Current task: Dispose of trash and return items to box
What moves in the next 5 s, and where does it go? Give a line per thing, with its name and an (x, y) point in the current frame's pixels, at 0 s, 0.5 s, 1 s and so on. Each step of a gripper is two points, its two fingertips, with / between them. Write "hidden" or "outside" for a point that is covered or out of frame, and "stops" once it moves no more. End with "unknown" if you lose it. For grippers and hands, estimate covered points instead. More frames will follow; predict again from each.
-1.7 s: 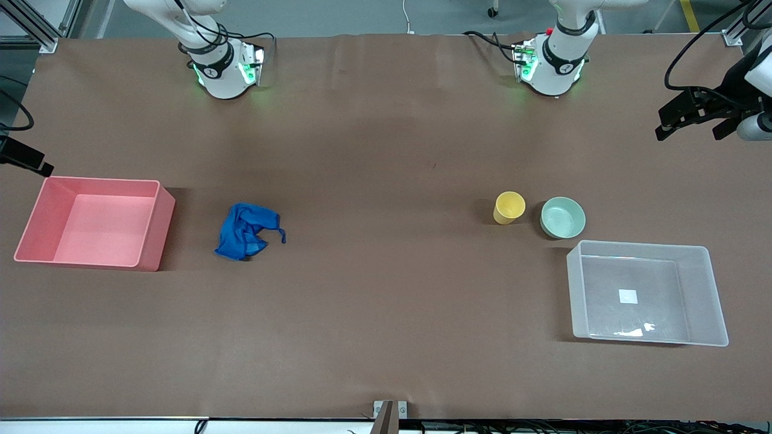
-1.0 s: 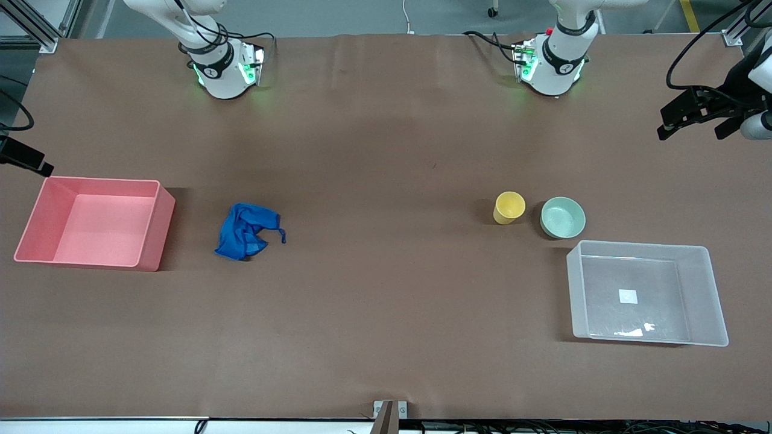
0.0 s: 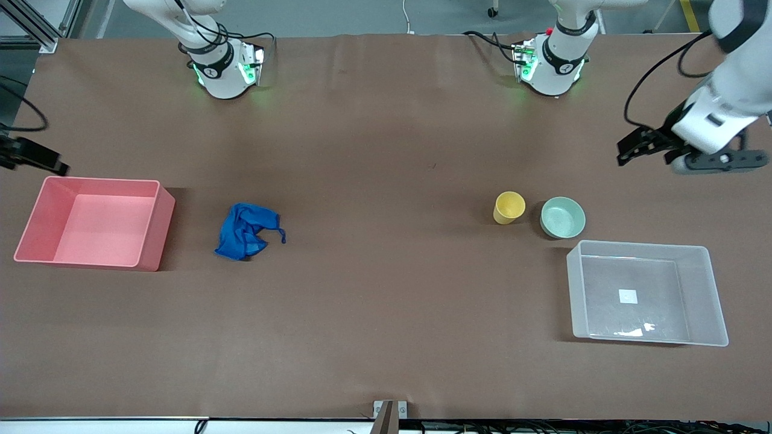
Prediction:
blue cloth: (247, 231) (247, 231) (247, 231) (247, 231) (210, 224) (142, 214) (73, 203) (83, 212) (118, 219) stops
mint green bowl: (562, 218) (562, 218) (562, 218) (563, 217) (575, 220) (595, 226) (616, 233) (626, 273) (618, 282) (612, 280) (612, 280)
robot's left gripper: (621, 162)/(664, 161) (591, 190)/(627, 189) (576, 208)/(606, 207) (567, 212)/(593, 211) (580, 218)/(584, 218) (602, 200)/(603, 199) (636, 231)/(637, 231) (646, 276)/(647, 276) (635, 284)/(636, 284) (631, 280)/(633, 280) (633, 288)/(654, 289)
robot's right gripper: (18, 166)/(65, 172) (154, 220)/(192, 219) (215, 241)/(247, 238) (222, 242)/(246, 241) (227, 235)/(232, 235) (151, 225)/(156, 225) (48, 215)/(54, 215) (58, 223)/(63, 223) (85, 223)/(99, 221) (22, 215)/(63, 213) (26, 192)/(72, 198)

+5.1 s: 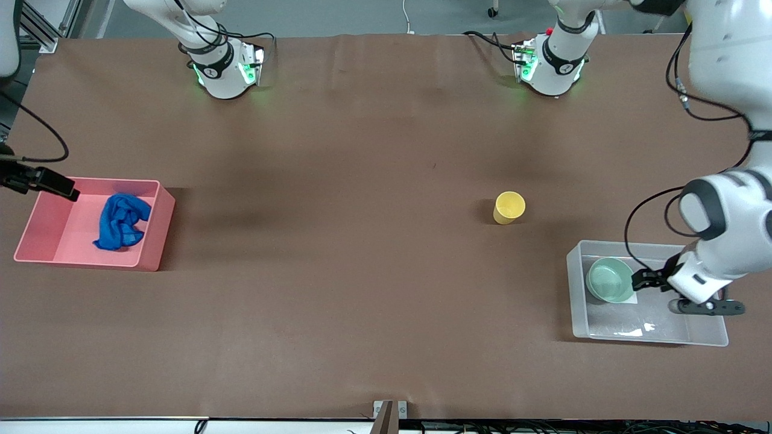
yellow cup: (509, 207) (509, 207) (509, 207) (509, 207) (509, 207) (509, 207) (509, 205) (535, 208) (596, 224) (631, 259) (624, 270)
robot's left gripper: (636, 287)/(662, 288) (664, 234)/(710, 237) (666, 157)/(717, 160) (619, 149)/(665, 153) (552, 186)/(589, 191) (519, 202)/(549, 206) (513, 203)/(529, 206) (530, 213)/(531, 213) (617, 226)/(619, 226) (645, 265)/(646, 265) (637, 272)/(638, 272)
robot's right gripper: (29, 189)/(75, 196) (16, 154)/(63, 162) (10, 149)/(60, 154) stops

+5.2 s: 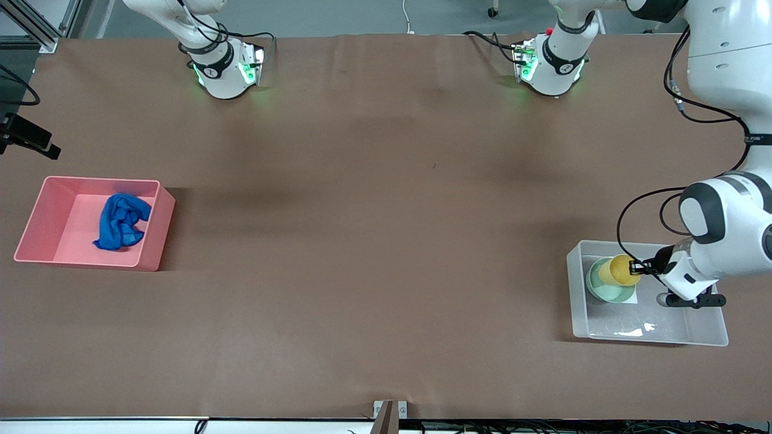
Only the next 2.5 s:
robot's left gripper: (631, 271)/(633, 271) (628, 275)/(636, 275) (651, 252)/(690, 255) (675, 155)/(727, 159) (690, 123)/(744, 125) (685, 147)/(738, 149)

